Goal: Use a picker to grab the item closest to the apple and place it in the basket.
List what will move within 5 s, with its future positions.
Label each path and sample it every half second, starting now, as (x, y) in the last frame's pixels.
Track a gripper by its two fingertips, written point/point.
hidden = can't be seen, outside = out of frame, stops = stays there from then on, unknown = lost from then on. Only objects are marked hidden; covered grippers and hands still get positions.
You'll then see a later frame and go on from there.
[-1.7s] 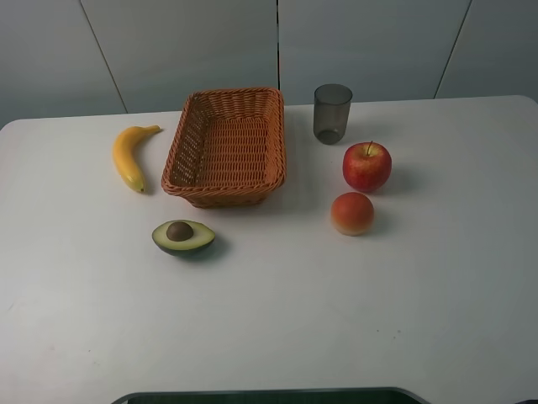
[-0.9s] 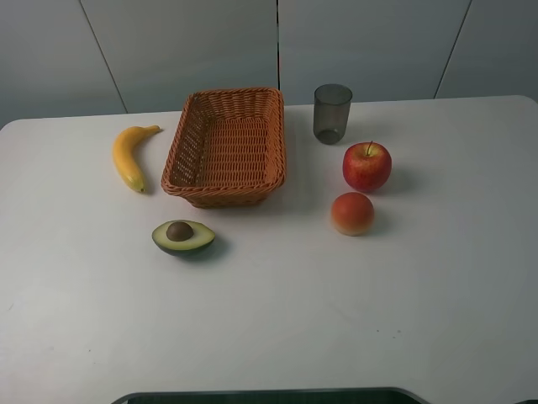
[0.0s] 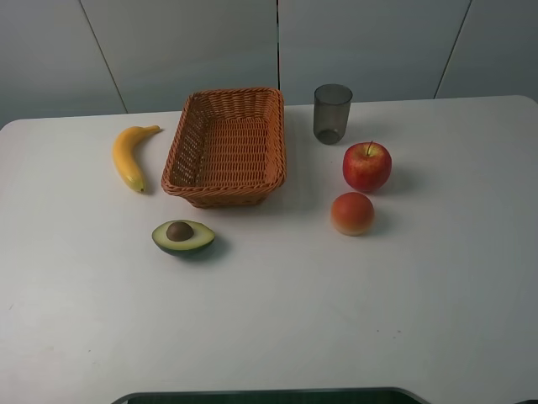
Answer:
black robot gripper: outside outside (450, 178)/(536, 195) (423, 182)/(505, 199) (378, 189)/(452, 205) (333, 196)/(399, 211) (325, 207)/(387, 222) (324, 211)/(384, 226) (326, 212)/(379, 225) (333, 214)/(374, 223) (333, 214)/(375, 223)

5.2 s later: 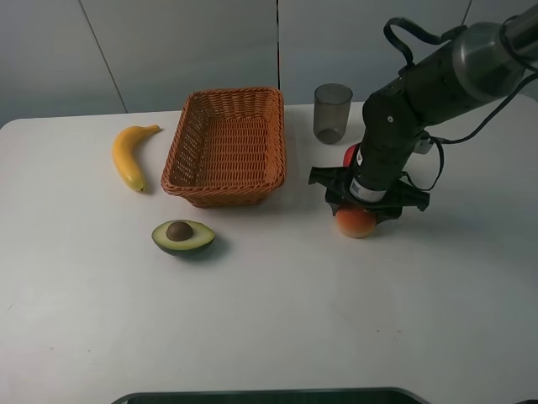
orange-red peach: (356, 216) (352, 158) (279, 102) (244, 125) (241, 143) (241, 147) (241, 151) stops
black robot gripper: (334, 215)/(376, 224) (326, 159)/(378, 159) (254, 105)/(303, 99) (222, 130)/(264, 117) (227, 148)/(265, 136) (275, 145)/(325, 136) (324, 142)/(385, 136) (376, 139)/(446, 136) (509, 138)/(536, 147) outside outside

